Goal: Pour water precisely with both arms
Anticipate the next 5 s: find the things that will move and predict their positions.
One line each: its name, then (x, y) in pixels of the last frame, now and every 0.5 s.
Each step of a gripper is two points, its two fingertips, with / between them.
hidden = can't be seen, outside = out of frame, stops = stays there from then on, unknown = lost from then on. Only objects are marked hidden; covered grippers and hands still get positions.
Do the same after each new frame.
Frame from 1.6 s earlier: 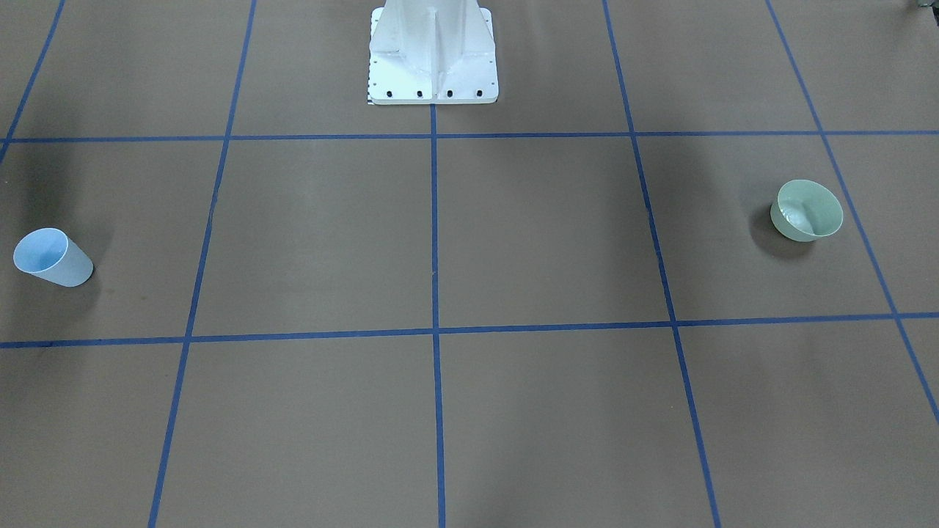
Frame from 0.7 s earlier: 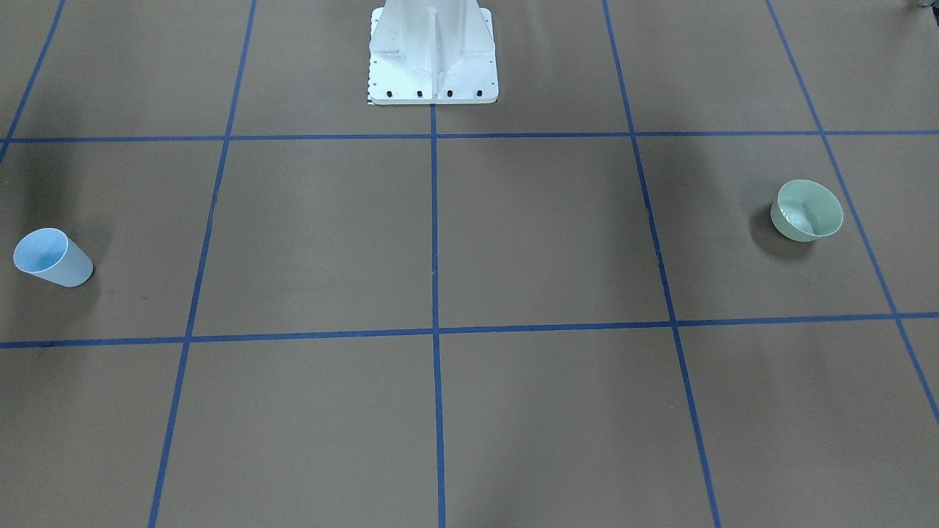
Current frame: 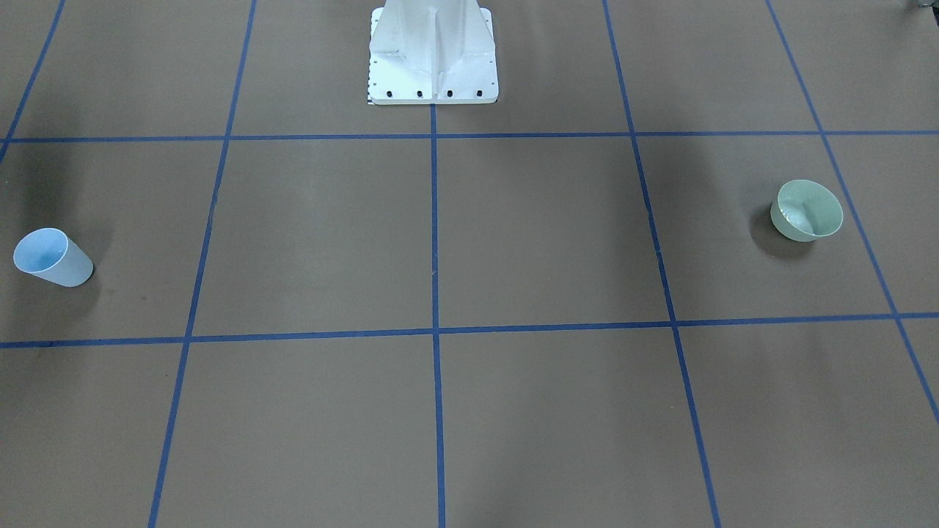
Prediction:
pale green bowl: (805, 211) (805, 211) (805, 211) (805, 211) (805, 211) (805, 211) (805, 211) (804, 212) (802, 213) (800, 214) (769, 217)
robot's left gripper: outside outside outside outside (936, 221)/(888, 222) (893, 216)/(847, 218) (870, 213)/(827, 215) (860, 211)/(824, 212) (842, 211)/(825, 212) (828, 212)/(827, 212) (777, 215)/(776, 215)

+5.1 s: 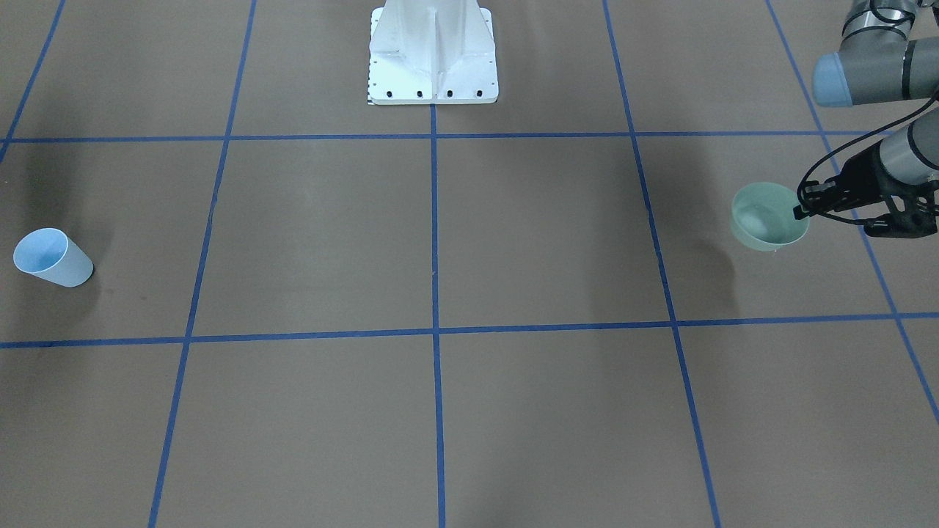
pale green bowl: (769, 217) (647, 222) (525, 227) (438, 231) (436, 235) stops
robot's left gripper: (737, 213)/(736, 213) (550, 209)/(549, 209) (484, 223)/(483, 223) (471, 226)/(469, 227) (467, 228)/(466, 228) (473, 227)/(459, 228) (525, 214)/(475, 216) (583, 211)/(532, 214) stops
robot's right gripper: outside outside outside outside outside outside outside outside (20, 183)/outside (25, 192)/outside (47, 200)/outside

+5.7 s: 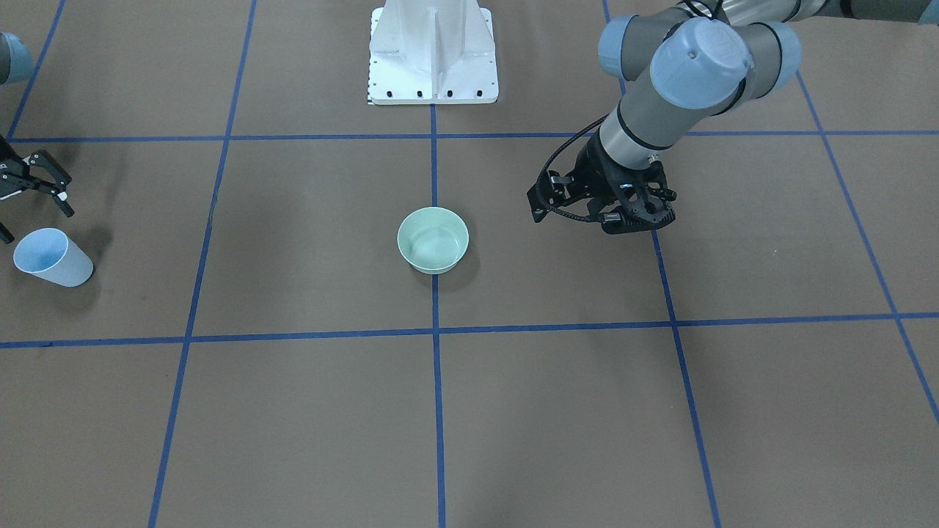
light blue cup: (53, 257) (53, 257) (53, 257) (53, 257) (56, 258) (74, 261) (138, 251) (233, 231) (328, 212) (380, 206) (396, 208)
robot's left gripper: (589, 211)/(538, 216) (590, 211)/(539, 215) (590, 210)/(539, 214) (591, 209)/(539, 213) (592, 209)/(541, 212) (601, 210)/(549, 214) (623, 225)/(570, 229) (706, 264)/(651, 261) (750, 272)/(694, 267) stops
robot's right gripper: (70, 216)/(14, 240) (79, 233)/(25, 258) (82, 240)/(26, 265) (83, 245)/(28, 269) (79, 250)/(34, 270) (102, 254)/(59, 274) (152, 261)/(105, 280) (263, 238)/(218, 255) (366, 205)/(329, 217) (404, 203)/(377, 213) (410, 202)/(392, 213)

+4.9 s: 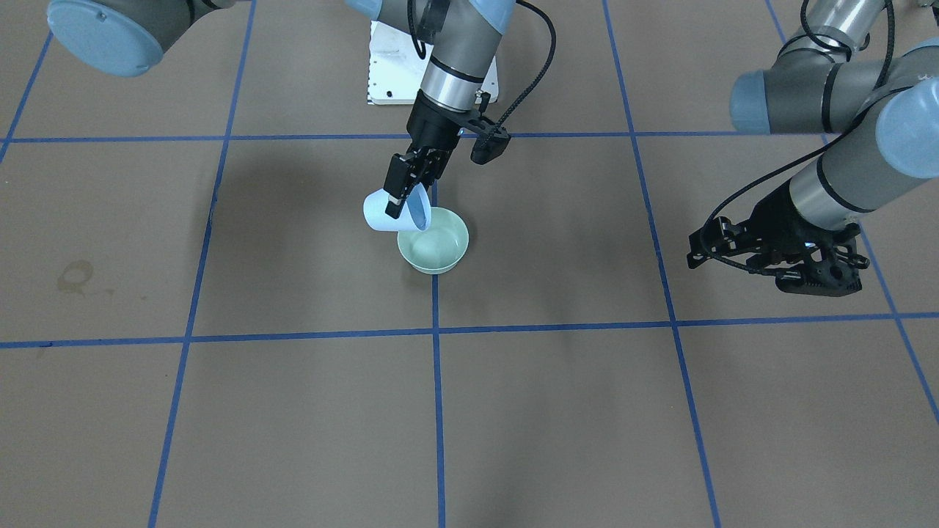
light blue cup: (398, 208) (392, 207) (388, 207) (385, 207) (383, 205) (373, 198) (284, 212) (195, 226) (116, 234) (55, 234) (41, 240)
robot's left gripper: (746, 267)/(691, 262) (744, 266)/(690, 260) (744, 265)/(690, 259) (742, 261)/(688, 255) (743, 259)/(689, 253) (742, 259)/(689, 253) (742, 259)/(688, 252) (742, 259)/(688, 252) (742, 259)/(688, 252) (741, 254)/(687, 248) (740, 247)/(686, 240)
robot's right gripper: (412, 204)/(392, 216) (405, 203)/(391, 214) (399, 201)/(389, 212) (395, 205)/(385, 216) (397, 203)/(386, 213) (399, 194)/(380, 203) (376, 199)/(339, 210) (256, 221)/(209, 234) (129, 234)/(82, 250) (80, 229)/(34, 245) (65, 237)/(21, 253)

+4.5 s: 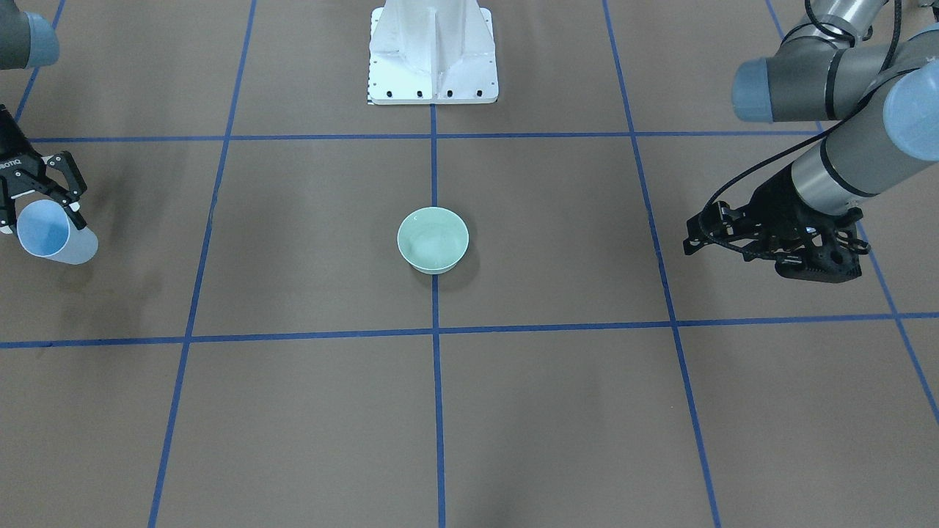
light blue cup: (56, 233) (42, 240) (40, 246) (38, 251) (38, 256) (46, 260) stops
robot's left gripper: (742, 255)/(688, 248) (740, 247)/(686, 240) (740, 246)/(685, 240) (739, 246)/(684, 239) (739, 246)/(684, 239) (739, 246)/(684, 239) (739, 246)/(684, 239) (738, 244)/(683, 237) (725, 240)/(671, 236) (618, 234)/(562, 233) (538, 236)/(486, 236)
robot's right gripper: (82, 229)/(36, 245) (66, 236)/(21, 252) (59, 244)/(13, 260) (59, 245)/(7, 262) (66, 250)/(15, 267) (71, 252)/(19, 269) (75, 249)/(17, 268) (72, 243)/(14, 264) (25, 241)/outside outside outside

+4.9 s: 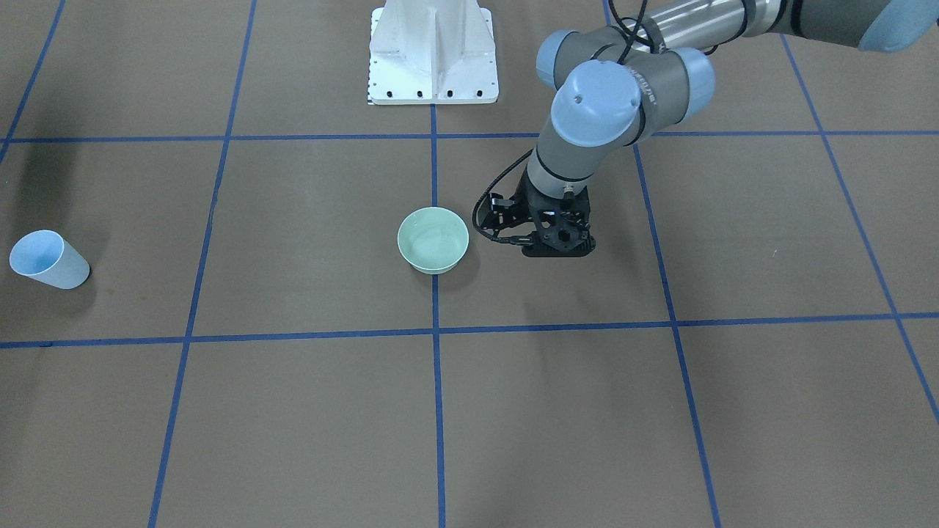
pale green bowl: (433, 241) (433, 241) (435, 241) (454, 242) (474, 244) (547, 240) (666, 232) (709, 234) (751, 235) (780, 237) (782, 241)
robot's left gripper: (549, 235)/(496, 234) (518, 241)/(468, 242) (500, 235)/(454, 237) (482, 235)/(465, 236) (478, 239)/(477, 239) (573, 235)/(571, 235) (722, 232)/(721, 232) (792, 237)/(791, 237) (807, 236)/(806, 236) (813, 235)/(811, 235) (851, 236)/(814, 235)

